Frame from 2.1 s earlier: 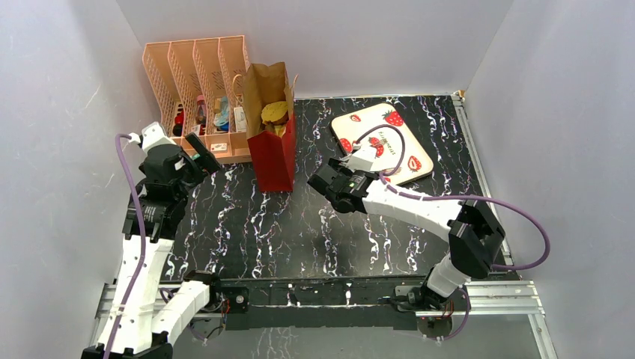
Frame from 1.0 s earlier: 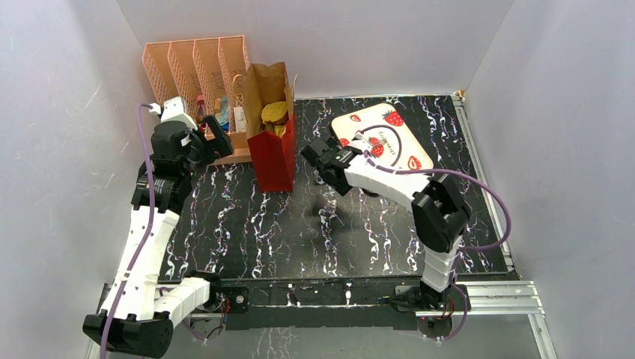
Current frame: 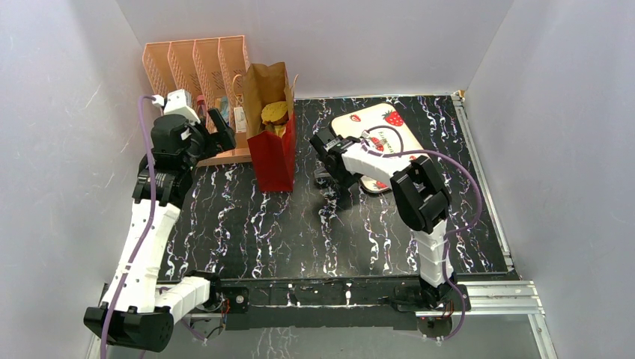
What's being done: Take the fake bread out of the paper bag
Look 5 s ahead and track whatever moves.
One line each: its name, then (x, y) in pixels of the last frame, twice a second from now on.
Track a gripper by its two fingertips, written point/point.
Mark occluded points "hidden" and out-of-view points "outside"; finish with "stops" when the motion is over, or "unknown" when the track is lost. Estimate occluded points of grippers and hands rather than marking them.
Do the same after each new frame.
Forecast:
red paper bag: (271, 127) (271, 127) (271, 127) (271, 127) (271, 127) (271, 127) (271, 127) (271, 127) (273, 126) (285, 126) (311, 128)
yellow bread slice: (275, 112) (275, 112) (275, 112) (275, 112) (275, 112) (275, 112) (275, 112) (275, 112) (277, 112) (294, 108) hidden
metal tongs: hidden hidden hidden hidden hidden hidden hidden hidden hidden (370, 151) (387, 153)
robot's left gripper: (203, 140)/(233, 132) (205, 132)/(235, 124) (207, 127)/(236, 120) (208, 124)/(237, 117) (218, 125)/(247, 119) (227, 121)/(256, 118) (227, 115)/(256, 114) (232, 116)/(258, 114) (255, 112)/(255, 112) (272, 110)/(272, 110) (287, 92)/(287, 92)
robot's right gripper: (327, 162)/(343, 182) (322, 155)/(338, 174) (331, 166)/(343, 178) (351, 183)/(359, 188) (359, 176)/(368, 179) (365, 178)/(375, 178) (364, 178)/(374, 179) (364, 180)/(374, 180) (366, 181)/(377, 180) (369, 181)/(380, 180) (380, 180)/(392, 181)

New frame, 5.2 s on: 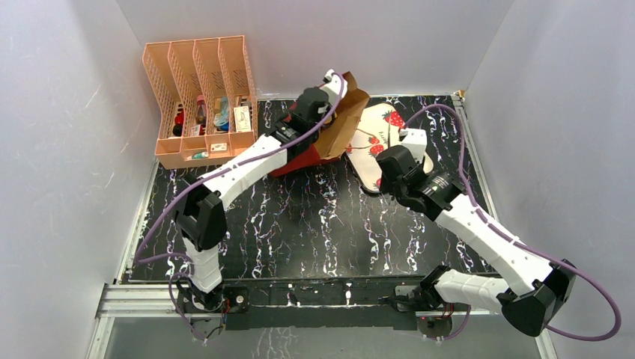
red paper bag: (319, 129) (320, 138) (319, 146) (319, 146) (319, 146) (319, 147) (319, 149) (319, 150) (319, 152) stops
metal tongs: (392, 154) (394, 154) (394, 155) (382, 161) (370, 167) (357, 171) (343, 174) (335, 175) (329, 174) (331, 167) (334, 159)
robot's left gripper: (305, 104)/(305, 104) (304, 118)/(304, 118) (306, 122)/(306, 122) (308, 121)/(308, 121) (309, 122)/(309, 122) (310, 122)/(310, 122) (309, 123)/(309, 123) (308, 124)/(308, 124) (306, 127)/(306, 127) (303, 129)/(303, 129) (301, 130)/(301, 130)
robot's right gripper: (389, 179)/(401, 180) (394, 179)/(406, 180) (393, 184)/(405, 185) (385, 190)/(396, 190) (375, 197)/(386, 197) (360, 195)/(370, 195) (337, 189)/(347, 191) (326, 188)/(333, 194) (320, 180)/(324, 188) (323, 170)/(325, 178) (327, 163)/(329, 172)

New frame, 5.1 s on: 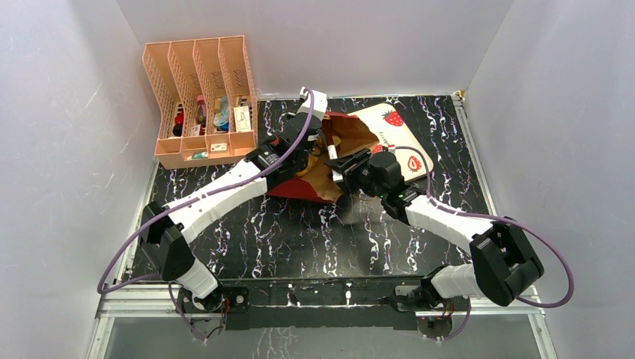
metal tongs: (334, 158) (333, 160) (331, 163) (329, 167) (326, 170) (324, 173) (326, 181) stops
robot's left gripper: (301, 130)/(301, 130) (303, 132)/(303, 132) (303, 132)/(303, 132) (304, 133)/(304, 133) (310, 136)/(310, 136) (314, 140)/(314, 140) (324, 156)/(324, 156) stops
robot's right gripper: (326, 163)/(329, 172) (331, 158)/(334, 170) (330, 162)/(332, 173) (325, 164)/(328, 174) (323, 169)/(326, 179) (314, 175)/(323, 186) (317, 186)/(329, 196) (319, 187)/(327, 193) (323, 181)/(326, 184) (318, 179)/(334, 187) (317, 184)/(333, 193)

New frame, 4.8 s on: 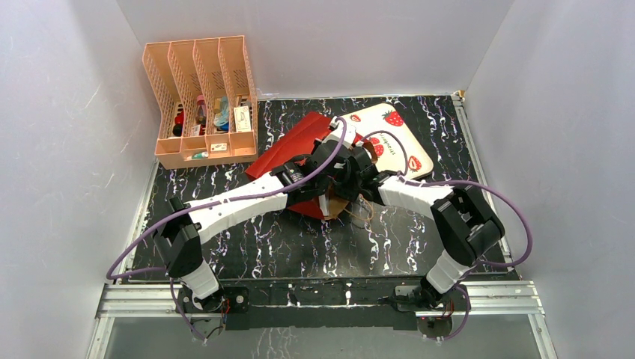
robot's left gripper: (322, 158)/(322, 158) (323, 158)/(323, 158) (322, 160)/(322, 160) (319, 158)/(319, 158) (317, 155)/(317, 155) (317, 154)/(317, 154) (316, 155)/(316, 155) (315, 155)/(315, 155) (312, 153)/(312, 153) (311, 150)/(311, 150) (310, 147)/(310, 147)
robot's right gripper: (317, 184)/(333, 193) (313, 188)/(328, 196) (315, 193)/(317, 194) (318, 193)/(320, 194) (324, 192)/(326, 194) (326, 194)/(328, 196) (319, 196)/(323, 198) (314, 188)/(316, 189) (318, 185)/(320, 186) (327, 187)/(329, 188) (334, 194)/(336, 195)

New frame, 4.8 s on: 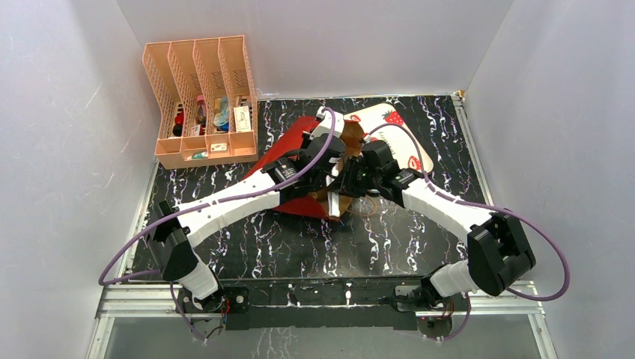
red paper bag: (308, 167) (309, 168) (309, 168) (308, 164) (305, 158) (307, 159) (306, 170) (299, 172) (296, 173) stops
yellow bread slice: hidden hidden (342, 156) (348, 158) (358, 151) (377, 141) (383, 136) (382, 121) (378, 117) stops
metal tongs: (333, 178) (339, 183) (347, 187) (358, 191) (367, 191) (378, 184) (379, 175) (378, 156) (375, 149) (371, 145) (369, 143)
robot's left gripper: (311, 148)/(311, 148) (309, 147)/(309, 147) (309, 146)/(309, 146) (310, 143)/(310, 143) (302, 144)/(302, 144) (297, 143)/(297, 143) (293, 147)/(293, 147) (283, 150)/(283, 150) (277, 151)/(277, 151) (276, 150)/(276, 150) (270, 151)/(270, 151)
robot's right gripper: (329, 189)/(332, 190) (336, 197)/(338, 198) (344, 203)/(347, 204) (355, 210)/(358, 210) (365, 209)/(369, 209) (372, 201)/(375, 202) (369, 188)/(371, 190) (369, 164)/(371, 166) (367, 159)/(369, 160) (363, 154)/(366, 156) (358, 153)/(364, 157)

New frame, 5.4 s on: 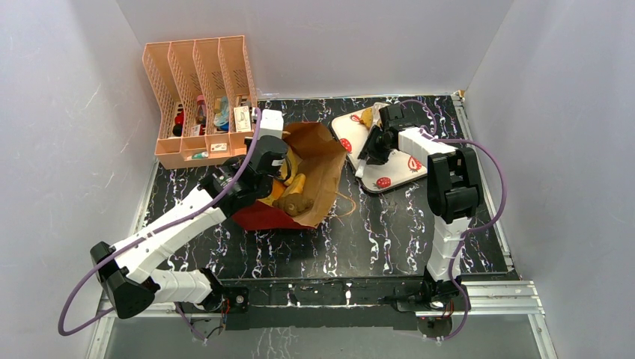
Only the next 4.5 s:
red paper bag: (290, 178) (287, 178) (287, 178) (287, 178) (288, 178) (287, 179) (285, 181) (281, 185) (276, 185) (272, 185)
metal tongs: (368, 142) (369, 142) (369, 143) (367, 142) (366, 141) (366, 140) (361, 144) (349, 157) (348, 176) (348, 189)
robot's left gripper: (265, 152)/(265, 152) (263, 154)/(263, 154) (263, 154)/(263, 154) (263, 154)/(263, 154) (263, 152)/(263, 152) (263, 152)/(263, 152) (259, 153)/(259, 153) (255, 154)/(255, 154) (247, 154)/(247, 154) (245, 155)/(245, 155)
robot's right gripper: (360, 157)/(366, 161) (362, 158)/(364, 160) (361, 158)/(363, 160) (359, 159)/(361, 160) (356, 155)/(358, 156) (357, 154)/(357, 154) (358, 156)/(358, 156) (344, 184)/(344, 184) (347, 205)/(347, 205) (350, 205)/(350, 205)

